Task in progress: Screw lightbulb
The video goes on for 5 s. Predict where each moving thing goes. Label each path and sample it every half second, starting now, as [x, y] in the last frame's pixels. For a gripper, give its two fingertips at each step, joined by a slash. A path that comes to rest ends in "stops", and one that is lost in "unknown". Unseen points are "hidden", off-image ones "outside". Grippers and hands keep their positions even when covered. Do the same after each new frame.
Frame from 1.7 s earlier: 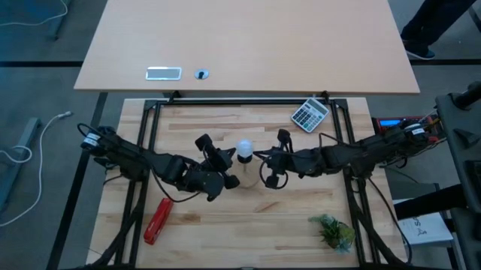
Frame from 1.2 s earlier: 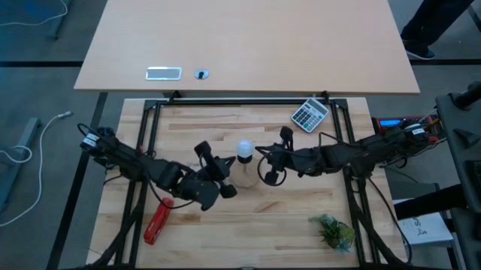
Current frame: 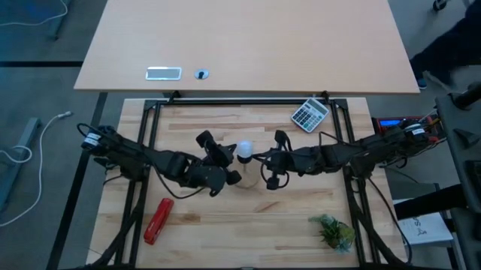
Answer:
robot's left gripper: [236, 145]/[236, 145] [233, 153]/[233, 153] [235, 151]/[235, 151] [235, 148]/[235, 148] [235, 150]/[235, 150] [236, 155]/[236, 155] [238, 152]/[238, 152] [236, 152]/[236, 152] stops

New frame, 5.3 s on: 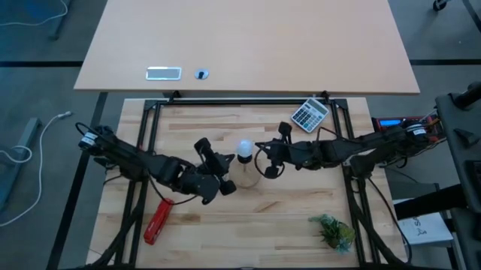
robot's right gripper: [256, 145]/[256, 145] [253, 152]/[253, 152] [256, 147]/[256, 147] [254, 149]/[254, 149] [253, 155]/[253, 155] [256, 143]/[256, 143] [253, 148]/[253, 148] [254, 152]/[254, 152] [256, 145]/[256, 145] [254, 149]/[254, 149] [255, 153]/[255, 153]

